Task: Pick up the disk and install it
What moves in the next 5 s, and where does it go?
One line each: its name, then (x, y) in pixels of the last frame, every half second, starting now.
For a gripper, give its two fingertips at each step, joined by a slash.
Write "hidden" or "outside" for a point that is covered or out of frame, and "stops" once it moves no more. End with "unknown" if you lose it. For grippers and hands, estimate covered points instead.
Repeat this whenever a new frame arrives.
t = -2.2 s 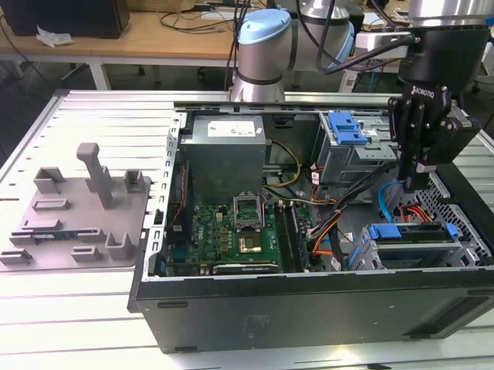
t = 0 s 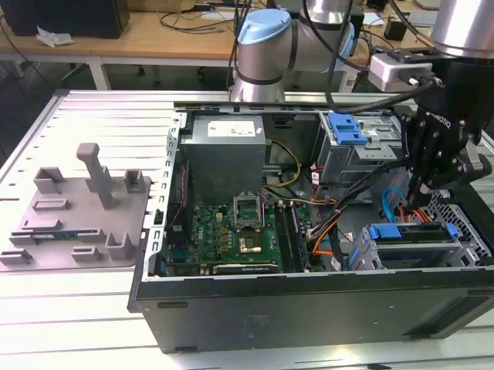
gripper: (417, 198)/(419, 201) (418, 202)/(421, 205) (421, 207)/(424, 211) (421, 208)/(424, 212) (423, 210)/(425, 214) stops

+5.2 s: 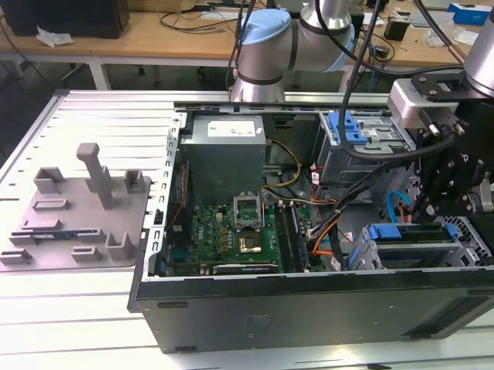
gripper: (422, 212)/(424, 216) (422, 213)/(424, 217) (423, 213)/(425, 217) (423, 214)/(425, 218) (422, 215)/(424, 219) (422, 216)/(424, 220) (422, 217)/(424, 221) (422, 218)/(424, 222) (422, 219)/(423, 223) stops

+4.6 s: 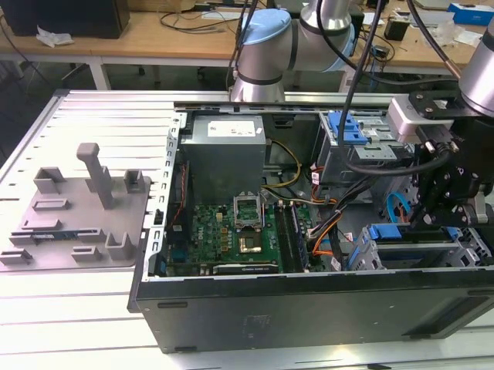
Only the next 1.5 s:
gripper: (420, 221)/(422, 225) (420, 221)/(422, 226) (424, 209)/(431, 222) (430, 198)/(437, 211)

